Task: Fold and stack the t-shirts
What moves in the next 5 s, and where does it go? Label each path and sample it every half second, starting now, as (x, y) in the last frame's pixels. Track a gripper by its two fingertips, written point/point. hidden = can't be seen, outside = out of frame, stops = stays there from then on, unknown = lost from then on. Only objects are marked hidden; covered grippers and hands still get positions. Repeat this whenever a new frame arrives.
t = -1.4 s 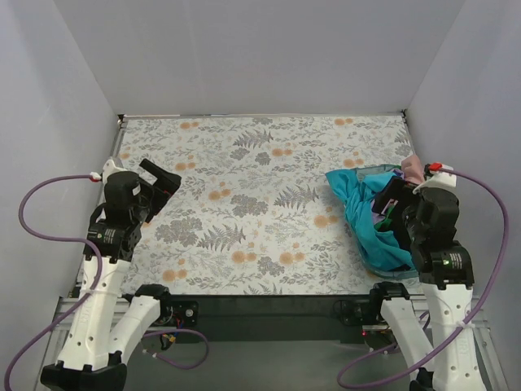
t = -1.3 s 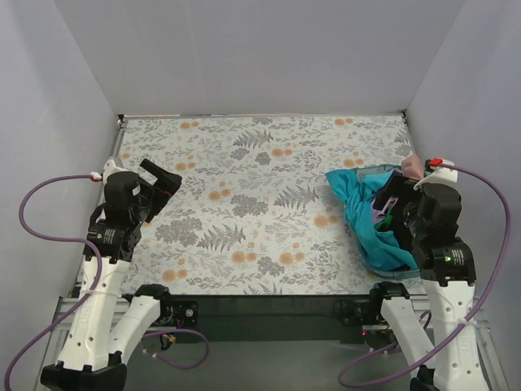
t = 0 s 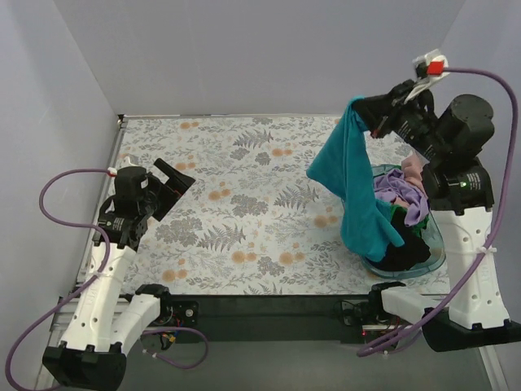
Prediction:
teal t-shirt: (355, 182) (323, 192) (291, 202) (262, 210) (262, 210) (245, 169) (227, 202) (231, 210) (234, 215) stops
robot's left gripper: (175, 201)/(193, 178) (168, 202)/(187, 179) (169, 220)/(188, 196) (190, 227)/(208, 205) (207, 204)/(208, 203) (146, 129)/(147, 128) (139, 110)/(140, 108) (162, 171)/(181, 150) (173, 244)/(189, 219) (185, 251)/(195, 234) (187, 228)/(188, 227)
robot's right gripper: (352, 99)/(352, 99) (279, 52)/(279, 52) (317, 185)/(317, 185) (321, 199)/(321, 199) (319, 201)/(319, 201) (336, 180)/(336, 180) (338, 184)/(338, 184) (305, 198)/(329, 190) (301, 234)/(325, 228) (307, 234)/(332, 233) (308, 246)/(326, 245)

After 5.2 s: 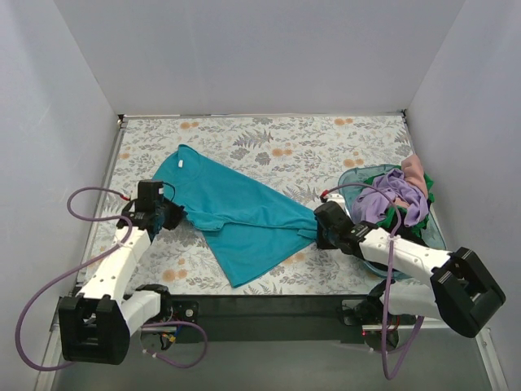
teal t-shirt: (234, 213) (210, 210) (186, 206) (195, 224) (231, 223) (236, 223) (236, 223) (238, 204) (242, 183) stops
robot's left gripper: (185, 214)/(185, 213) (158, 152)/(158, 151) (33, 121)/(33, 120) (98, 89)/(99, 87) (166, 151)/(185, 132) (163, 164)/(182, 143) (177, 192)/(196, 175) (184, 160)/(202, 144) (191, 148)/(208, 132) (173, 168)/(192, 146) (176, 253)/(191, 228)
robot's right gripper: (319, 241)/(319, 241) (323, 187)/(323, 187) (381, 163)/(381, 163) (347, 140)/(347, 140) (300, 155)/(324, 151) (290, 171)/(313, 165) (287, 198)/(309, 194) (289, 175)/(311, 173) (292, 146)/(312, 146) (288, 162)/(312, 157) (308, 220)/(332, 219)

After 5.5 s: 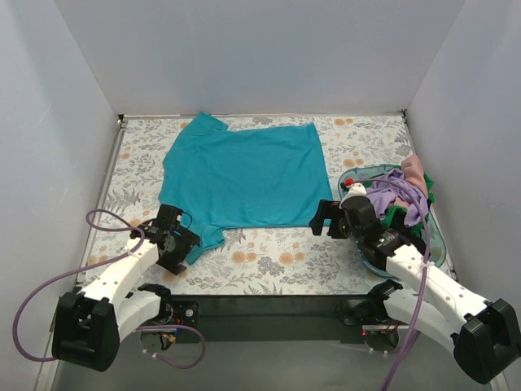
teal t-shirt: (243, 181) (243, 181) (243, 180) (243, 179) (244, 175) (246, 168) (245, 164) (247, 161) (247, 160) (243, 174) (233, 213)
robot's left gripper: (185, 267)/(197, 246) (189, 257)/(190, 256) (188, 239)/(189, 238) (188, 230)/(189, 229) (192, 205)/(192, 204) (190, 176)/(190, 175) (188, 165)/(188, 164) (180, 166)/(186, 153) (182, 177)/(196, 155) (182, 198)/(196, 176) (169, 249)/(181, 223)
robot's right gripper: (310, 222)/(335, 223) (310, 226)/(335, 227) (311, 224)/(335, 227) (321, 222)/(328, 223) (321, 204)/(321, 204) (318, 175)/(318, 175) (316, 164)/(316, 164) (313, 155)/(324, 157) (297, 163)/(320, 165) (292, 185)/(313, 186) (288, 234)/(310, 234)

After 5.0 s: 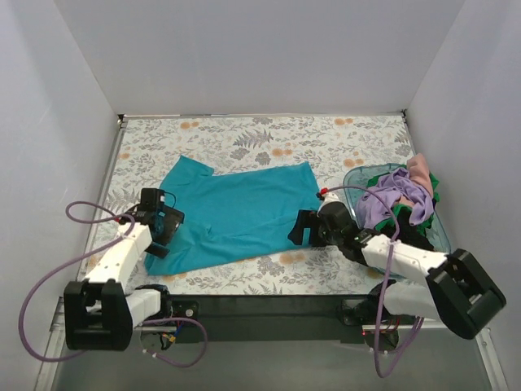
teal t-shirt: (233, 216) (236, 218) (236, 218) (236, 218) (236, 218) (236, 219) (237, 220) (239, 223) (240, 229) stops
robot's left gripper: (167, 250)/(180, 223) (162, 197)/(176, 171) (177, 166)/(191, 151) (185, 159)/(191, 153) (187, 162)/(188, 161) (185, 167)/(186, 167) (183, 172)/(184, 171) (179, 196)/(180, 195) (174, 214)/(175, 213) (176, 235)/(178, 232) (168, 239)/(181, 213)
robot's right gripper: (289, 235)/(311, 236) (294, 203)/(319, 202) (303, 177)/(327, 180) (298, 175)/(321, 178) (299, 157)/(322, 159) (305, 164)/(310, 164) (307, 166)/(307, 166) (313, 178)/(313, 178) (318, 183)/(318, 183) (320, 192)/(321, 192) (305, 192)/(330, 190)

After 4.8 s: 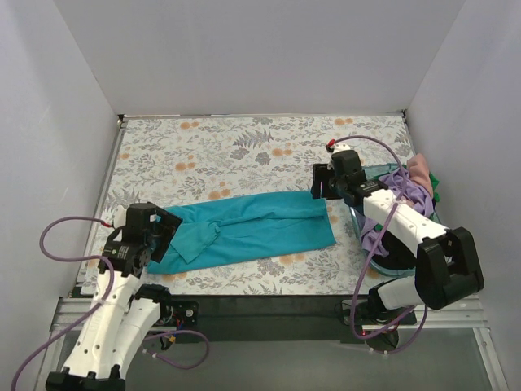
teal t-shirt: (241, 231) (241, 232) (244, 218) (251, 202) (252, 202) (253, 202) (253, 202) (253, 202) (253, 201) (252, 188) (252, 179)
robot's left gripper: (167, 245)/(180, 219) (187, 244)/(203, 221) (197, 203)/(213, 183) (236, 151)/(252, 137) (240, 152)/(259, 137) (222, 196)/(244, 180) (215, 270)/(237, 253) (225, 277)/(231, 273) (227, 273)/(228, 272) (236, 241)/(237, 240) (230, 201)/(231, 200)
robot's right gripper: (311, 190)/(330, 189) (286, 208)/(309, 204) (285, 229)/(308, 224) (250, 282)/(271, 270) (250, 276)/(272, 263) (278, 271)/(299, 263) (281, 273)/(304, 267) (286, 272)/(300, 269) (288, 269)/(288, 269) (283, 226)/(283, 226) (275, 184)/(275, 184)

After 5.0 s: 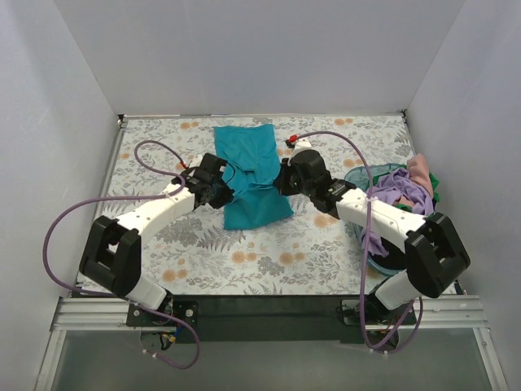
teal t-shirt: (252, 178) (252, 174) (251, 173) (251, 173) (250, 170) (247, 166) (242, 172) (242, 172) (250, 195) (258, 219) (260, 210)
robot's left gripper: (230, 199)/(231, 198) (225, 186)/(226, 185) (215, 188)/(233, 172) (216, 202)/(237, 185) (231, 185)/(251, 170) (227, 176)/(247, 161) (206, 190)/(229, 173) (206, 220)/(220, 209) (215, 223)/(216, 222) (226, 267)/(227, 266) (234, 240)/(236, 239)
robot's right gripper: (275, 182)/(275, 182) (272, 170)/(272, 170) (262, 168)/(280, 165) (262, 199)/(282, 194) (259, 211)/(278, 206) (261, 214)/(280, 208) (267, 220)/(287, 214) (266, 217)/(280, 214) (278, 224)/(278, 224) (291, 270)/(291, 270) (292, 246)/(292, 246)

